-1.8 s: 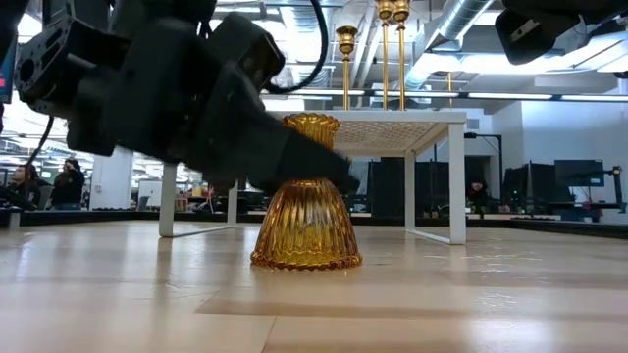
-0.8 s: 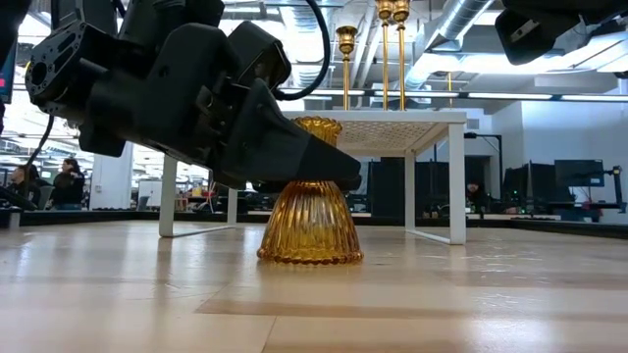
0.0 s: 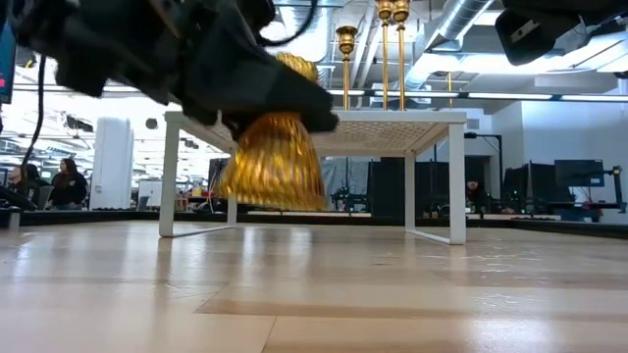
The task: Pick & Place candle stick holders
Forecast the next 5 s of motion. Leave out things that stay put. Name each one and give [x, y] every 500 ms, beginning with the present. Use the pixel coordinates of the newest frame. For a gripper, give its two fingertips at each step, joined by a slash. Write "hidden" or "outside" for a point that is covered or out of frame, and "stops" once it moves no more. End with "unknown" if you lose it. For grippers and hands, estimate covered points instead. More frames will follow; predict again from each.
amber ribbed glass candle holder: [281, 133] [274, 22] [276, 35] [269, 69] [262, 102] stops
left gripper: [332, 101]/[337, 122] [316, 0]/[316, 7] [300, 16]/[285, 24] [292, 55]/[276, 60] [285, 95]/[267, 96] [285, 96]/[258, 99] [286, 96]/[249, 103] [287, 76]/[258, 87] [275, 44]/[254, 52] [240, 16]/[216, 9] [220, 3]/[171, 0]
right gripper: [503, 0]/[508, 59] [503, 0]/[508, 59] [503, 0]/[508, 59] [503, 0]/[508, 59] [503, 0]/[508, 59] [503, 0]/[508, 59] [503, 0]/[508, 59] [503, 0]/[508, 59] [502, 0]/[508, 58] [500, 0]/[507, 56] [442, 0]/[453, 48]

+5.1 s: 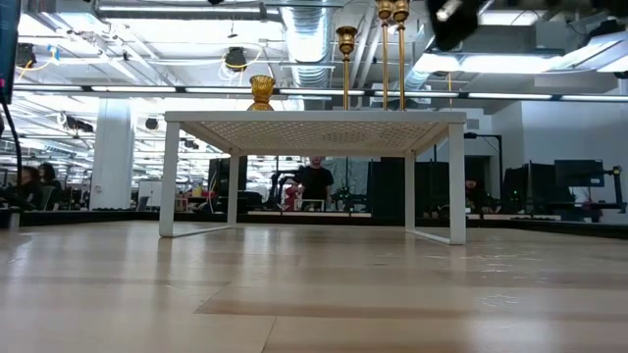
amber ribbed glass candle holder: hidden hidden hidden hidden hidden hidden hidden hidden [74, 184] [227, 190] [300, 193]
left gripper: [217, 1]/[162, 0] [191, 0]/[154, 29] [136, 0]/[108, 20] [98, 0]/[77, 22] [72, 0]/[72, 42] [31, 14]/[60, 69] [22, 38]/[57, 91] [46, 46]/[95, 98] [119, 76]/[146, 120] [251, 114]/[217, 152] [307, 94]/[261, 137]
right gripper: [428, 0]/[440, 46] [326, 0]/[344, 16] [256, 31]/[267, 24] [219, 44]/[229, 25] [242, 25]/[253, 11] [264, 10]/[273, 0] outside outside outside outside outside

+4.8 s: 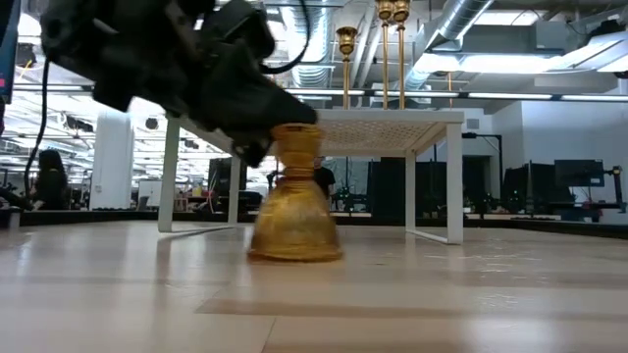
amber ribbed glass candle holder: [296, 193] [306, 194] [312, 194] stops
left gripper: [316, 117]/[261, 159] [294, 61]/[261, 105] [261, 16]/[241, 54] [227, 0]/[208, 24] [217, 0]/[197, 19] [206, 2]/[187, 20] [198, 9]/[179, 45] [198, 33]/[179, 76] [210, 80]/[191, 118] [239, 147]/[219, 132] [274, 157]/[255, 133]
right gripper: outside outside outside [454, 78]/[460, 71] [448, 122]/[453, 120] [447, 145]/[452, 148] [464, 86]/[470, 89] [475, 51]/[481, 54] outside outside outside

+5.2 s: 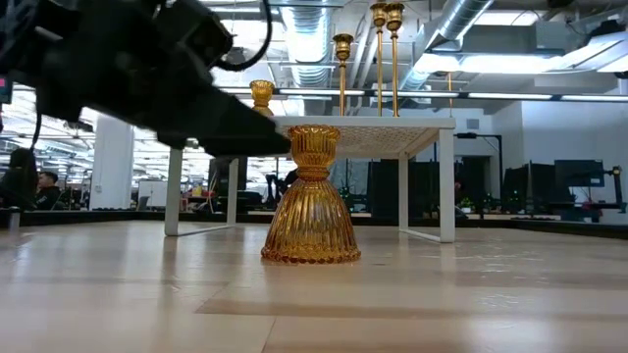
amber ribbed glass candle holder: [312, 194] [312, 194] [312, 194] [312, 194] [315, 192] [310, 183] [292, 165] [272, 35] [286, 58] [295, 86] [306, 93]
left gripper: [289, 146]/[272, 130] [271, 116]/[290, 145] [314, 171]/[316, 183] [364, 176]/[361, 191] [366, 175]/[363, 188] [361, 167]/[359, 179] [344, 147]/[345, 160] [327, 0]/[329, 24] [329, 34]/[320, 49] [331, 70]/[321, 81] [336, 84]/[318, 88]

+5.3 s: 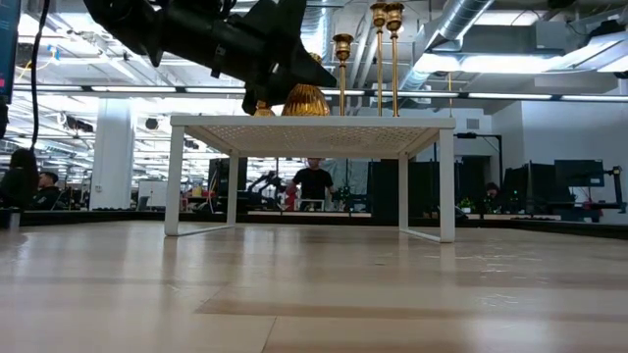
left gripper: [336, 83]/[318, 87] [336, 83]/[318, 87] [337, 80]/[311, 87] [338, 76]/[305, 86] [339, 73]/[298, 85] outside outside outside outside outside outside

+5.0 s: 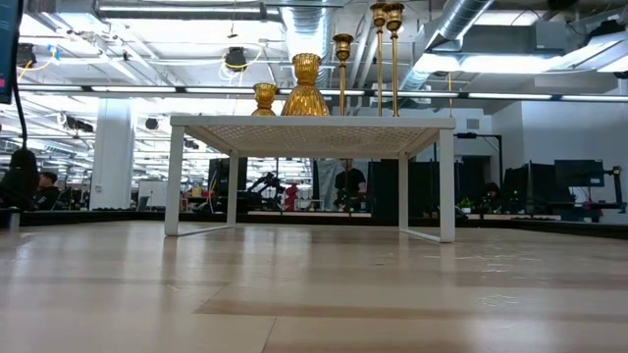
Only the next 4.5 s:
left gripper: outside outside outside outside outside outside [137, 0]/[133, 12] [134, 2]/[132, 55] [140, 64]/[136, 107] [142, 71]/[136, 116]

